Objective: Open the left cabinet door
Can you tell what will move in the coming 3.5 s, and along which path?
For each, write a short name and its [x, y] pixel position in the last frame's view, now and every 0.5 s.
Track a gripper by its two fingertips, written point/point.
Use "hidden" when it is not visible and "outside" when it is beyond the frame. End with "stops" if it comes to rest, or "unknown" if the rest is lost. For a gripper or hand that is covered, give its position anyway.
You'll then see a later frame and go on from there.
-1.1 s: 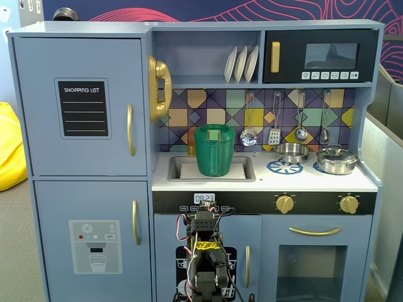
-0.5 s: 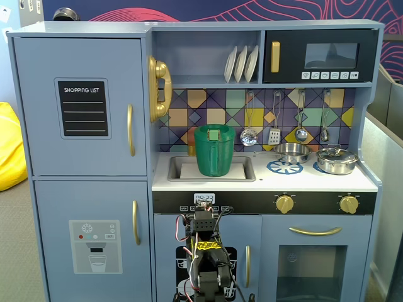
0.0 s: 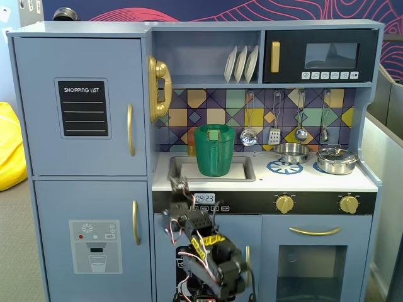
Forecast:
blue cabinet door with shopping list: [83, 106] [83, 106] [83, 106] [78, 111] [78, 112] [78, 111] [70, 114] [57, 119]
gripper: [172, 221]/[170, 222] [147, 152]/[136, 155] [127, 132]/[117, 135] [106, 135]/[98, 139] [131, 144]/[124, 147] [159, 150]/[152, 151] [119, 153]/[115, 156] [158, 174]/[154, 175]

